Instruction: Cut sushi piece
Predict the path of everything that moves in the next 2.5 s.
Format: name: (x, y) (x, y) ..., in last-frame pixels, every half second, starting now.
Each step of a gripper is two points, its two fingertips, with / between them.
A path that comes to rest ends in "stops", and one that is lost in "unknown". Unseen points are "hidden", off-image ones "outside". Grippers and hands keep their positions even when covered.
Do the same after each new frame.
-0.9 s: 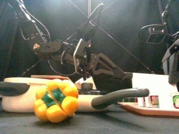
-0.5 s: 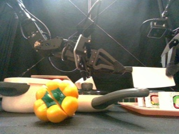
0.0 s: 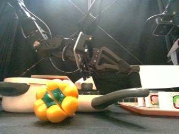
toy cleaver with white blade: (157, 76) (157, 78) (157, 77) (156, 78) (156, 82) (155, 93)
left gripper: (131, 70)/(129, 68) (131, 72)/(129, 70) (132, 70)/(130, 68) (131, 71)/(129, 69) (130, 75)/(129, 73) (129, 84)/(128, 82)

